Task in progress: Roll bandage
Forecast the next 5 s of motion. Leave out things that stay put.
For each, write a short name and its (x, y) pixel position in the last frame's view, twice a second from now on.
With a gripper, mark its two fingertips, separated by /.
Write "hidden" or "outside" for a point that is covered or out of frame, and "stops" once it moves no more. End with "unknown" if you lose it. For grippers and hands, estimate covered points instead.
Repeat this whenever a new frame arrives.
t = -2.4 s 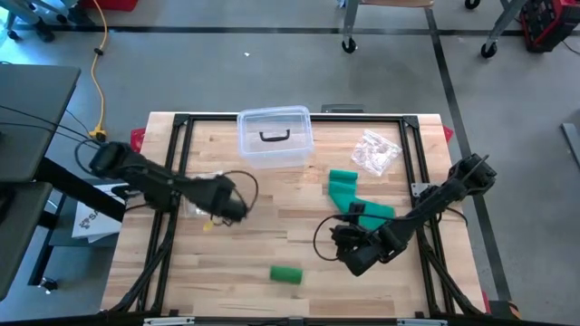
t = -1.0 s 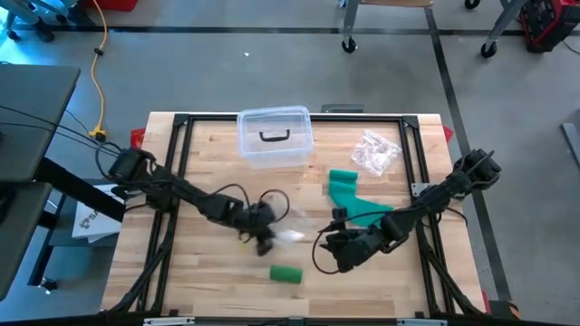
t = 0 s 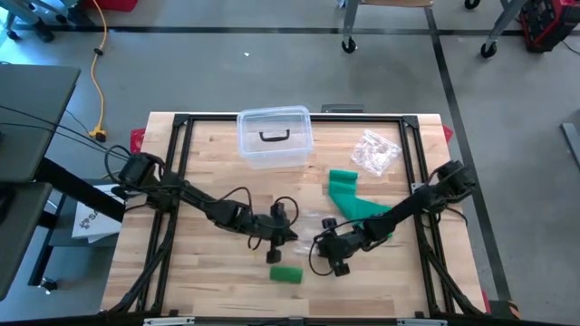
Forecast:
clear plastic zip bag: (310, 232) (316, 234) (328, 232) (328, 232) (324, 229) (312, 221) (304, 224) (296, 227) stops
robot's left gripper: (297, 237)/(297, 239) (304, 235)/(301, 247) (310, 215)/(312, 229) (320, 225)/(319, 237) (318, 227)/(318, 228) (304, 216)/(304, 217) (306, 219)/(306, 220) (301, 223)/(302, 227) (296, 219)/(298, 227) stops
robot's right gripper: (320, 252)/(318, 246) (326, 246)/(326, 246) (338, 236)/(338, 236) (338, 237)/(338, 237) (337, 236)/(335, 234) (334, 205)/(334, 195) (311, 223)/(311, 213) (309, 219)/(309, 219) stops

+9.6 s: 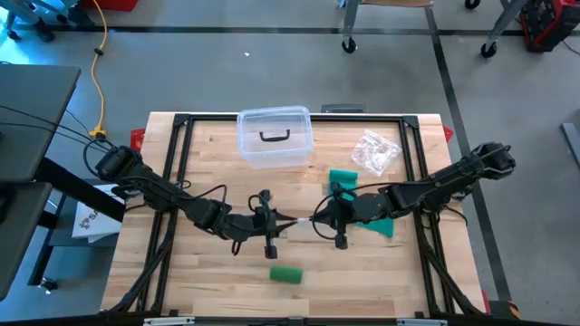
clear plastic zip bag: (295, 227) (294, 226) (291, 224) (288, 222) (286, 219) (285, 219) (285, 220) (287, 220) (289, 222) (294, 224) (295, 227)
robot's left gripper: (297, 219)/(297, 221) (293, 218)/(293, 218) (292, 218)/(292, 218) (292, 219)/(292, 219) (290, 220)/(290, 220) (291, 220)/(291, 220) (291, 220)/(291, 220) (289, 220)/(289, 220) stops
robot's right gripper: (309, 219)/(309, 219) (310, 217)/(310, 210) (293, 225)/(292, 216) (292, 221)/(292, 220) (294, 223)/(294, 223) (292, 221)/(293, 213) (293, 222)/(293, 221) (300, 222)/(300, 221) (310, 224)/(310, 223) (315, 221)/(315, 220) (316, 221)/(316, 214)

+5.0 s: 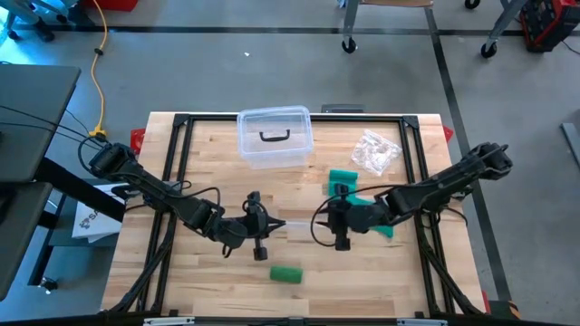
robot's right gripper: (316, 221)/(316, 214) (306, 221)/(306, 214) (303, 223)/(303, 217) (302, 223)/(302, 217) (302, 228)/(302, 222) (302, 215)/(303, 209) (308, 224)/(307, 218) stops

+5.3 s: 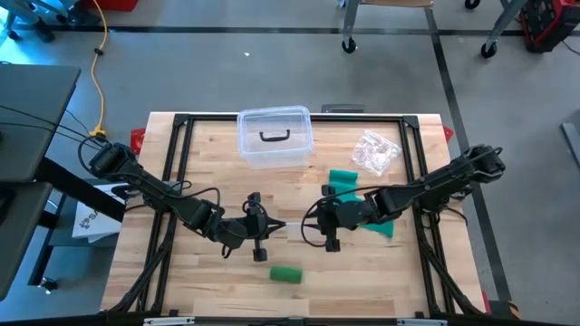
clear plastic zip bag: (292, 226) (292, 221) (296, 209) (299, 204) stops
robot's left gripper: (286, 223)/(286, 223) (290, 225)/(290, 225) (280, 209)/(282, 216) (277, 197)/(281, 205) (300, 207)/(302, 216) (296, 206)/(298, 215) (300, 199)/(301, 207) (301, 195)/(303, 203) (295, 197)/(296, 205) (295, 207)/(296, 211) (299, 205)/(300, 213)
robot's right gripper: (304, 224)/(304, 218) (304, 227)/(303, 221) (315, 187)/(315, 187) (313, 210)/(313, 210) (308, 214)/(308, 214) (307, 209)/(307, 209) (308, 201)/(308, 201) (307, 209)/(307, 209) (306, 209)/(306, 209) (308, 209)/(308, 209) (311, 211)/(311, 211)

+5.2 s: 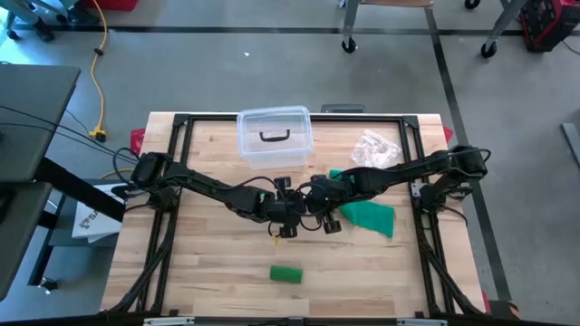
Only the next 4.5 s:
clear plastic zip bag: (299, 205) (299, 205) (300, 205) (301, 205) (302, 204) (301, 202) (293, 195) (284, 203) (274, 212) (265, 218)
robot's left gripper: (300, 198)/(301, 208) (299, 208)/(299, 209) (291, 204)/(291, 204) (298, 212)/(298, 212) (303, 212)/(303, 212) (300, 202)/(300, 202) (289, 198)/(289, 198) (261, 196)/(261, 196) (265, 216)/(265, 217) (262, 227)/(262, 227)
robot's right gripper: (310, 211)/(310, 211) (304, 209)/(304, 209) (317, 206)/(316, 195) (326, 242)/(323, 231) (313, 226)/(310, 217) (314, 232)/(310, 223) (299, 223)/(296, 214) (305, 253)/(302, 242) (305, 288)/(301, 268) (295, 281)/(298, 264)

